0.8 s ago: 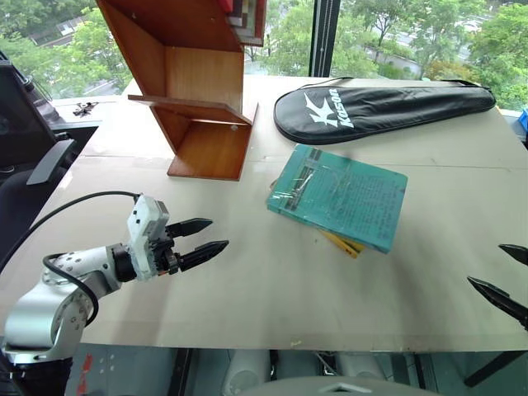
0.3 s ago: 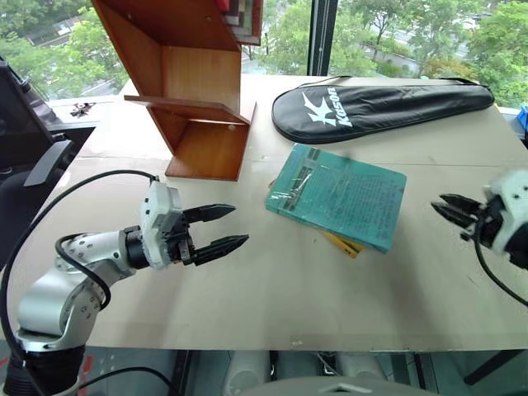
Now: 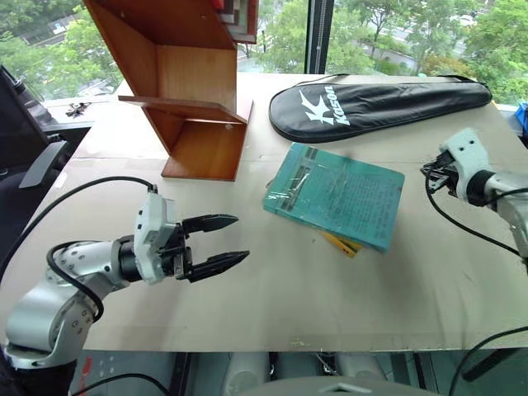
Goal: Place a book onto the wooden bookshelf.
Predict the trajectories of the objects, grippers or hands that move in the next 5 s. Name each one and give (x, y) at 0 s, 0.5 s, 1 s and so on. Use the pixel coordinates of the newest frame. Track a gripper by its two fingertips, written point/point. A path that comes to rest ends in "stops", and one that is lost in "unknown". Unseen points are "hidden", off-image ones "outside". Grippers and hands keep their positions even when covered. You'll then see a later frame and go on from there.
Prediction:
teal book: (334, 195) (315, 208) (305, 214) (306, 215) (300, 218) (293, 221) (297, 220) (302, 220) (285, 194) (318, 45) (191, 54)
left gripper: (238, 219)/(250, 252) (233, 220)/(247, 253) (225, 225)/(240, 257) (214, 242)/(227, 273) (206, 247)/(220, 278) (204, 251)/(216, 267) (232, 249)/(239, 243) (263, 239)/(269, 226) (260, 217)/(265, 205) (257, 81)/(267, 87) (202, 54)/(206, 71)
right gripper: (423, 166)/(420, 170) (390, 199)/(388, 206) (395, 210)/(393, 216) (371, 198)/(368, 202) (345, 197)/(344, 202) (380, 193)/(373, 227) (403, 196)/(396, 252) (392, 203)/(390, 264) (391, 199)/(386, 257) (405, 161)/(390, 211) (405, 141)/(387, 188)

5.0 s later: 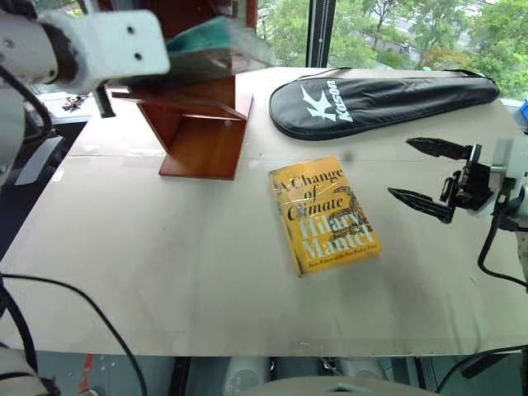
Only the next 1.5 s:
teal book: (191, 54) (187, 86) (186, 91) (185, 90)
left gripper: (202, 54)/(206, 71) (204, 80)/(206, 96) (231, 120)/(237, 153) (231, 199)/(246, 218)
right gripper: (405, 141)/(387, 188) (426, 112)/(400, 161) (432, 112)/(409, 160) (468, 196)/(445, 232)

